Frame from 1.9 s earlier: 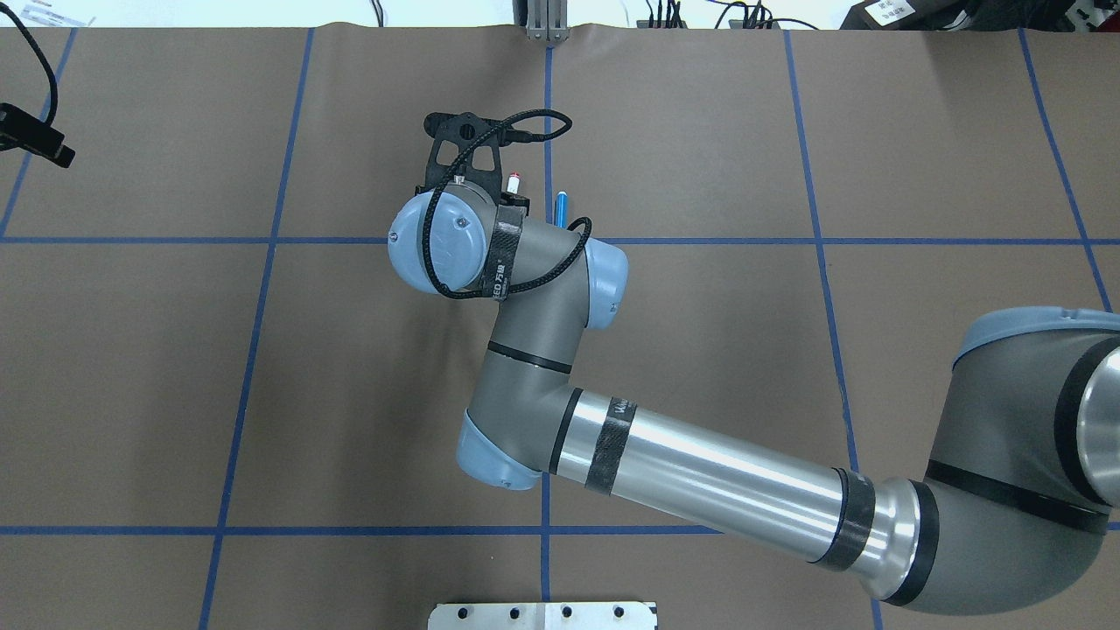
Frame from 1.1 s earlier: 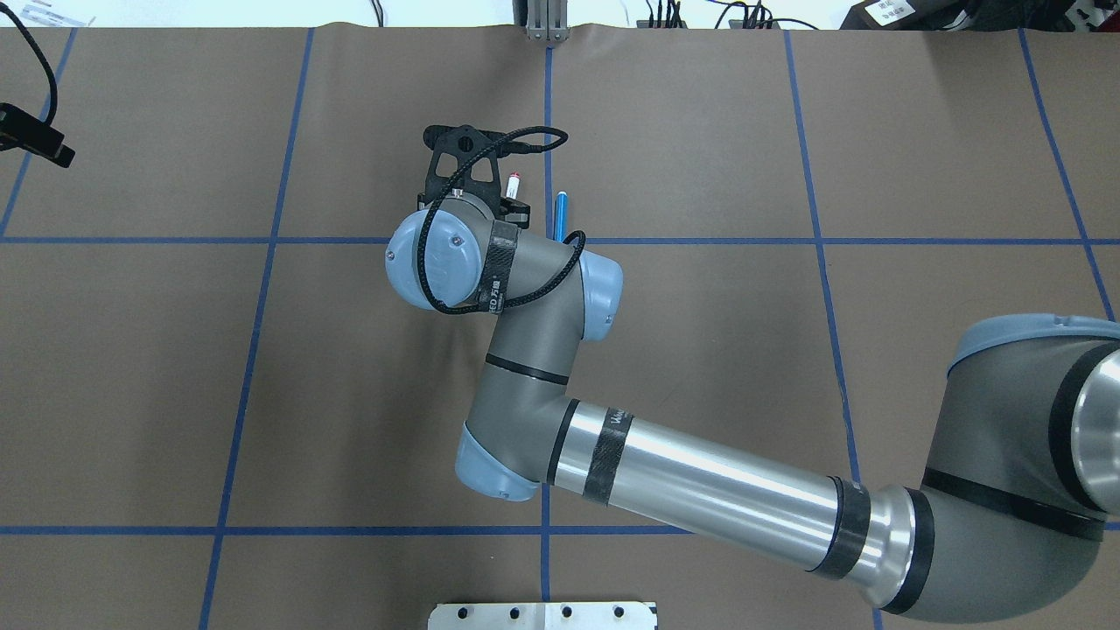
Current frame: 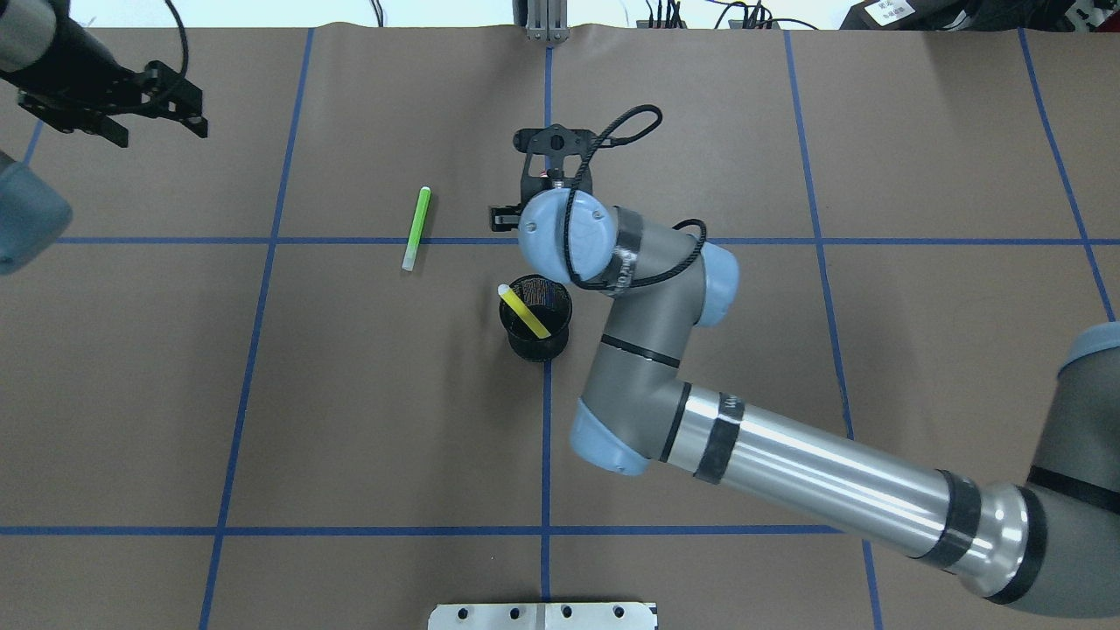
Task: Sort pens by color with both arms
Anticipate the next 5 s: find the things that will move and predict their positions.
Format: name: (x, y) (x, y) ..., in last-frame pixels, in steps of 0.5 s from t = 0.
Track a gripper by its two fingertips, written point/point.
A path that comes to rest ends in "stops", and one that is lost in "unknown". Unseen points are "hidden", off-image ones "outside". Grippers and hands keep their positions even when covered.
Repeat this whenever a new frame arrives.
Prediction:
robot's left gripper: (126, 137)/(201, 131) (276, 182)/(350, 163) (384, 255)/(455, 233) (455, 280)/(519, 259) (480, 279)/(527, 263) (485, 282)/(529, 268) (491, 300)/(529, 289) (478, 308)/(515, 299) (482, 315)/(518, 306) (491, 309)/(526, 301) (488, 301)/(521, 294)
robot's right gripper: (514, 214)/(578, 214) (585, 201)/(648, 198) (738, 202)/(800, 194) (879, 219)/(941, 194) (912, 223)/(973, 195) (916, 223)/(978, 195) stops

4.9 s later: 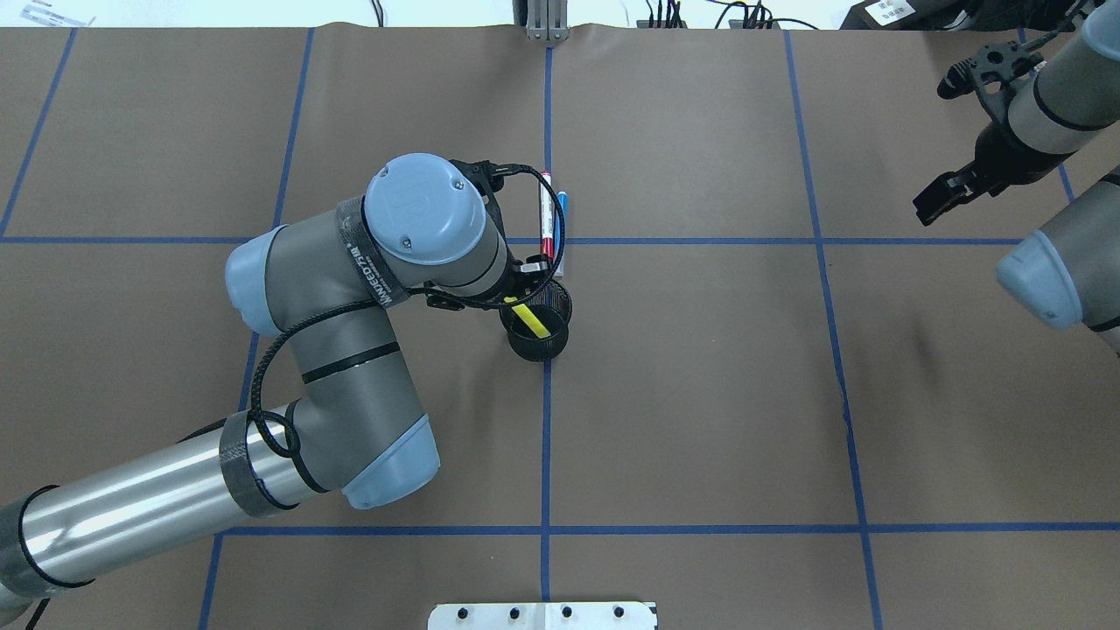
yellow highlighter: (527, 313) (525, 312) (505, 298) (483, 284) (461, 269) (405, 250) (355, 233) (338, 226) (352, 228) (365, 229) (370, 233)
robot's left gripper: (488, 301)/(522, 294) (490, 295)/(516, 290) (495, 293)/(511, 290) (500, 285)/(514, 282) (453, 246)/(470, 243) (377, 193)/(393, 193) (347, 196)/(362, 198) (329, 179)/(342, 182) (344, 176)/(358, 178) (357, 190)/(370, 192) (359, 195)/(372, 197)

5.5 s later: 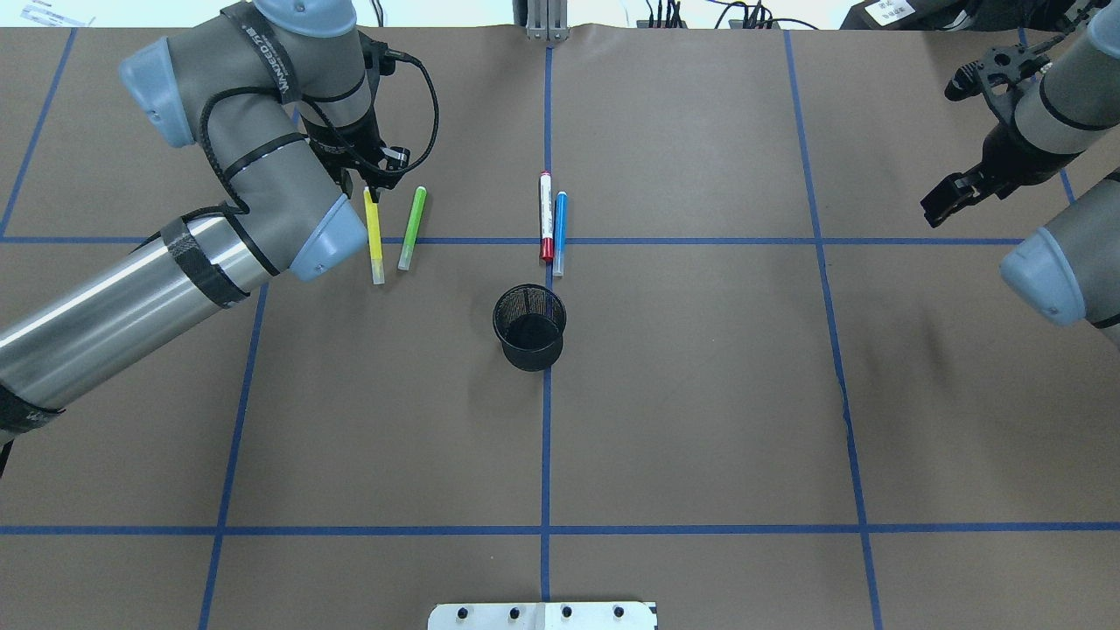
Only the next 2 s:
robot's left gripper: (354, 194)/(375, 197) (343, 190)/(386, 196) (255, 140)/(323, 150) (31, 51)/(114, 74) outside
robot's right gripper: (931, 221)/(993, 194) (931, 221)/(994, 194) (1007, 205)/(1073, 182) outside outside

